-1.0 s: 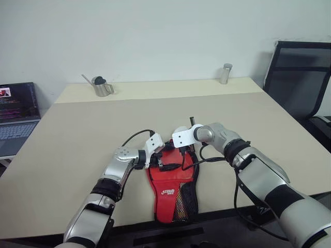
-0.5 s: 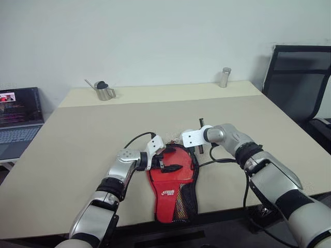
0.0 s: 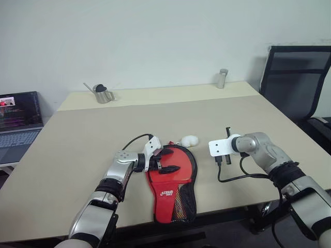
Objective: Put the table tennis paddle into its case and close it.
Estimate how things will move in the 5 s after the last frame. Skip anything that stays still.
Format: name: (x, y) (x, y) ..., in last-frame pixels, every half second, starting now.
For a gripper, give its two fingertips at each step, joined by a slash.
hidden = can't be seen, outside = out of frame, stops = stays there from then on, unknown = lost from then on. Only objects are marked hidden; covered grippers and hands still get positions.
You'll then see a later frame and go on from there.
red and black paddle case: (172, 183) (172, 183) (172, 183) (172, 183) (174, 183) (176, 183) (178, 183) (180, 184) (182, 186) (184, 187) (184, 188)
white plush zipper charm: (189, 141) (189, 141) (189, 141) (188, 142) (192, 143) (205, 146) (217, 168) (227, 201) (233, 231) (229, 246) (221, 245)
left gripper: (180, 168)/(174, 151) (180, 168)/(173, 151) (179, 168)/(173, 152) (179, 168)/(172, 152) (181, 168)/(174, 152) (184, 169)/(177, 152) (185, 169)/(179, 153) (188, 171)/(182, 154) (192, 170)/(186, 153) (196, 170)/(190, 152) (196, 170)/(190, 152)
right gripper: (223, 159)/(222, 141) (193, 139)/(198, 126) (182, 139)/(188, 129) (179, 142)/(181, 134) (186, 142)/(188, 138) (201, 145)/(203, 142) (212, 166)/(216, 162) (220, 198)/(224, 192) (225, 228)/(230, 221) (224, 247)/(229, 241) (221, 242)/(225, 232)

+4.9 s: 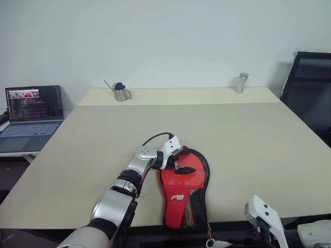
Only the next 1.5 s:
white plush zipper charm: (226, 246) (200, 241) (201, 239) (203, 236)
left gripper: (197, 170)/(190, 152) (194, 170)/(188, 152) (175, 170)/(167, 154) (156, 171)/(145, 155)
right gripper: (222, 247)/(227, 242) (213, 220)/(218, 192) (211, 188)/(217, 167) (209, 157)/(216, 142)

